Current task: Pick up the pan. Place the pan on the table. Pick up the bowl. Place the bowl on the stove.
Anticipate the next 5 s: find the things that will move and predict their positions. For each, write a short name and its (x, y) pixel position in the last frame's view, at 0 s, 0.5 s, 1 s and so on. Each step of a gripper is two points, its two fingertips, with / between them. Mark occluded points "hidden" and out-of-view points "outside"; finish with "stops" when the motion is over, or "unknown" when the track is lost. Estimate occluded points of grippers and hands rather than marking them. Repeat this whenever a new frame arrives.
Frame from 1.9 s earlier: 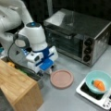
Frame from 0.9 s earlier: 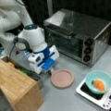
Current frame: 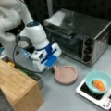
pink pan with white handle: (65, 74) (60, 73) (56, 73) (53, 72) (53, 70) (52, 68) (53, 67) (54, 66) (55, 65) (56, 65) (58, 64)
gripper: (52, 69)/(54, 67) (51, 66)/(53, 64) (40, 67)/(42, 65) (40, 67)/(42, 64) (38, 63)/(40, 61) (38, 62)/(40, 60) (38, 61)/(40, 58) (39, 60)/(41, 58) (39, 58)/(42, 56) (41, 57)/(43, 54) (42, 56)/(45, 54)

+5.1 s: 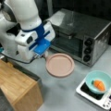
pink pan with white handle: (58, 64) (60, 65) (63, 66) (67, 72) (72, 80) (75, 93) (78, 104) (79, 107) (78, 109) (77, 109) (77, 109)
gripper: (42, 56)/(45, 54) (44, 57)/(46, 55) (45, 58)/(48, 56) (49, 63)/(51, 60) (52, 70)/(54, 67) (54, 81)/(56, 78) (58, 94)/(60, 91) (60, 102)/(62, 98) (60, 107)/(63, 104) (61, 107)/(63, 104) (61, 107)/(64, 104)

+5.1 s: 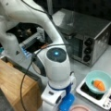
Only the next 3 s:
gripper: (61, 107)/(64, 104) (62, 107)/(64, 104) (60, 109)/(68, 99) outside/(69, 98) (59, 107)/(69, 94) (57, 96)/(67, 83) (52, 73)/(64, 62)

